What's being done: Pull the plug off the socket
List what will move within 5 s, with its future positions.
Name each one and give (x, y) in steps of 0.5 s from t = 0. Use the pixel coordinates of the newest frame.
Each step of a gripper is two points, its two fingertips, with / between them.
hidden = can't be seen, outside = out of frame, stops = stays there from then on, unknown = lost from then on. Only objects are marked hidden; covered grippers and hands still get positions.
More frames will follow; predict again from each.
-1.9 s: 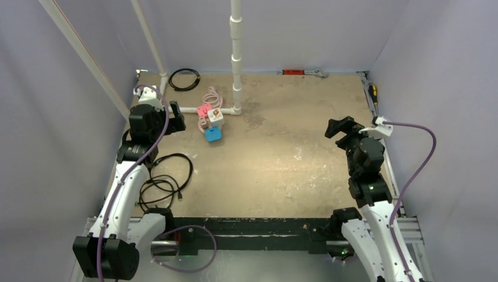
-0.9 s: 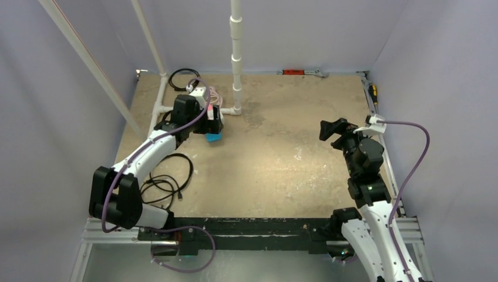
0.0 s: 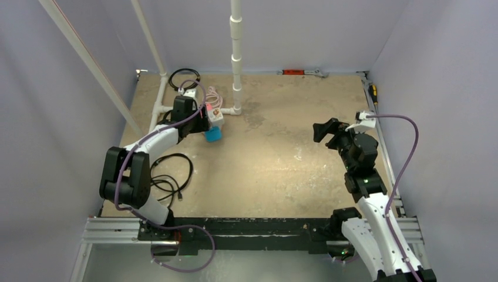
white cube plug: (216, 117) (217, 117) (219, 119) (227, 131) (244, 157) (255, 171) stops
round pink socket with cord: (211, 122) (212, 122) (214, 124) (222, 136) (240, 158) (251, 169) stops
blue square plug: (213, 134) (214, 134) (216, 136) (222, 148) (233, 171) (239, 181) stops
bright pink square plug: (205, 110) (205, 110) (209, 111) (219, 122) (242, 145) (257, 157) stops
robot's left gripper: (197, 126)/(210, 125) (202, 119)/(209, 118) (203, 119)/(209, 118) (214, 127)/(220, 128) (231, 152)/(237, 154) (246, 161)/(250, 165) stops
robot's right gripper: (315, 124)/(336, 128) (312, 125)/(332, 128) (310, 124)/(331, 128) (307, 131)/(327, 134) (304, 141)/(323, 143) (292, 152)/(309, 149) (258, 174)/(272, 163) (249, 179)/(265, 165) (247, 177)/(261, 165) (249, 177)/(260, 166) (248, 177)/(258, 168)

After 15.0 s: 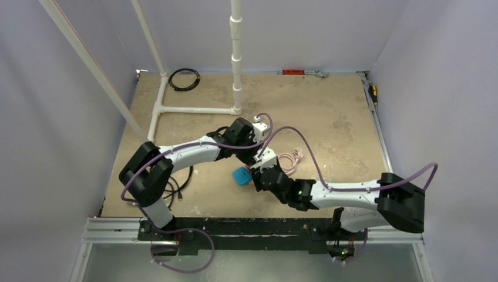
white cube plug: (257, 167) (261, 164) (264, 164) (263, 166) hidden (263, 165) (262, 165) (261, 164) (259, 172) (273, 159) (267, 145)
robot's left gripper: (253, 159)/(257, 162) (255, 155)/(259, 158) (259, 156)/(263, 159) (259, 158)/(263, 161) (257, 159)/(261, 162) (257, 156)/(261, 159) (257, 155)/(261, 159) (257, 156)/(261, 159) (257, 155)/(261, 158) (245, 154)/(259, 165) (219, 120)/(239, 129)
robot's right gripper: (254, 174)/(266, 167) (258, 168)/(269, 162) (262, 168)/(274, 162) (259, 174)/(271, 167) (257, 175)/(269, 168) (259, 171)/(271, 164) (260, 169)/(272, 163) (257, 172)/(270, 165) (254, 180)/(266, 172) (264, 165)/(278, 160) (272, 149)/(285, 148)

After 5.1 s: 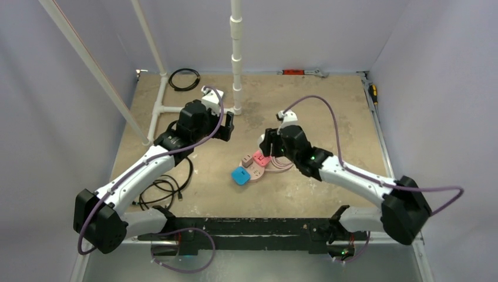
white cube plug: (265, 141) (257, 133) (251, 126) stops
robot's left gripper: (212, 118)/(233, 126) (211, 119)/(232, 126) (212, 121)/(233, 128) (213, 122)/(234, 129) (214, 123)/(235, 130) (227, 130)/(244, 140) (237, 155)/(250, 166) (239, 161)/(249, 170) (242, 161)/(250, 168) (247, 161)/(251, 165) (247, 161)/(251, 165)
robot's right gripper: (261, 144)/(274, 142) (244, 126)/(256, 124) (247, 126)/(257, 124) (246, 125)/(259, 123) (246, 124)/(264, 120) (257, 115)/(277, 110) (262, 153)/(277, 147) (259, 160)/(272, 156) (257, 162)/(268, 159) (259, 162)/(268, 159) (261, 156)/(269, 153)

